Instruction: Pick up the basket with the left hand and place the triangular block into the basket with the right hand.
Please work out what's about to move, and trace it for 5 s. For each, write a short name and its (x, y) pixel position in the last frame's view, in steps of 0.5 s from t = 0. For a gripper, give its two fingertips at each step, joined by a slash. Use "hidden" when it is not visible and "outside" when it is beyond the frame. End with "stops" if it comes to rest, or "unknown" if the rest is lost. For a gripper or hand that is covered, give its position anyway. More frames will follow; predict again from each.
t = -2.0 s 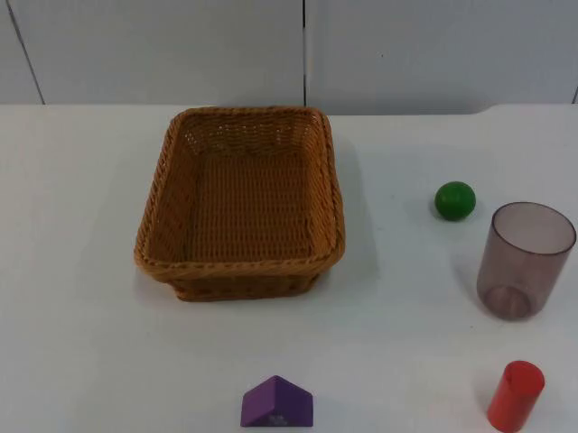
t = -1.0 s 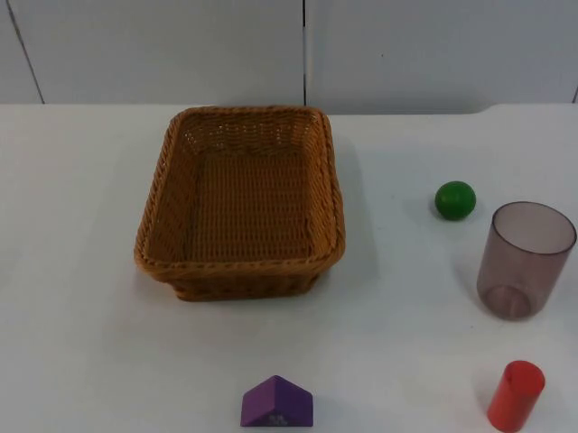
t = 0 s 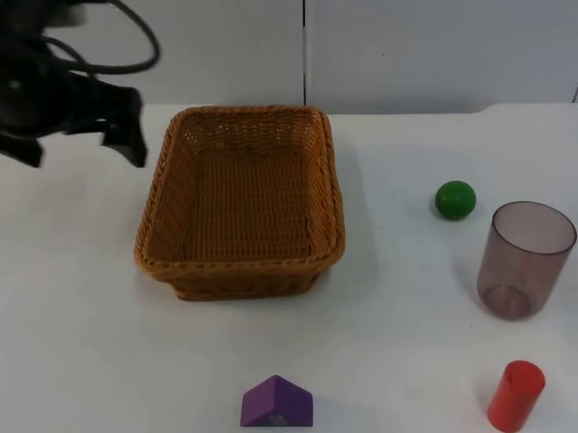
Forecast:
brown wicker basket: (242, 204) (242, 204) (253, 202) (188, 162) (116, 177) (53, 235) (41, 240) (42, 233) (43, 226) stops
purple triangular block: (277, 404) (277, 404) (277, 404) (277, 404) (277, 404) (277, 404) (277, 404) (277, 404) (277, 404) (305, 344) (339, 268)
robot's left gripper: (55, 159)/(137, 158) (137, 203)/(206, 198) (187, 213)/(198, 211) (154, 171)/(164, 168) outside outside outside stops
robot's right gripper: outside outside outside outside outside outside outside (411, 212)/(431, 126) (288, 397)/(288, 301) outside/(264, 357) (276, 416)/(273, 382)

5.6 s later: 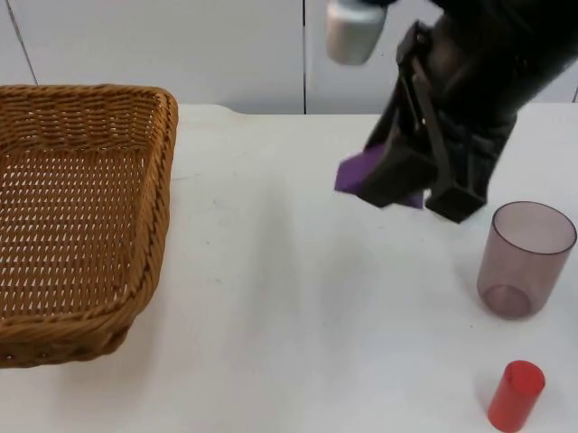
brown wicker basket: (43, 225) (43, 225) (43, 225) (44, 226) (44, 226) (63, 229) (154, 242) (237, 241) stops
purple triangular block: (380, 178) (223, 60) (113, 118) (111, 180) (110, 181) (129, 186) (217, 205) (291, 210) stops
robot's left gripper: outside outside outside outside outside outside (97, 240)/(107, 236) (170, 246)/(189, 239) (91, 155)/(162, 142) outside outside
robot's right gripper: (374, 193)/(378, 163) (178, 21)/outside (90, 124)/(112, 105) (75, 123)/(129, 77) outside outside outside outside outside outside outside

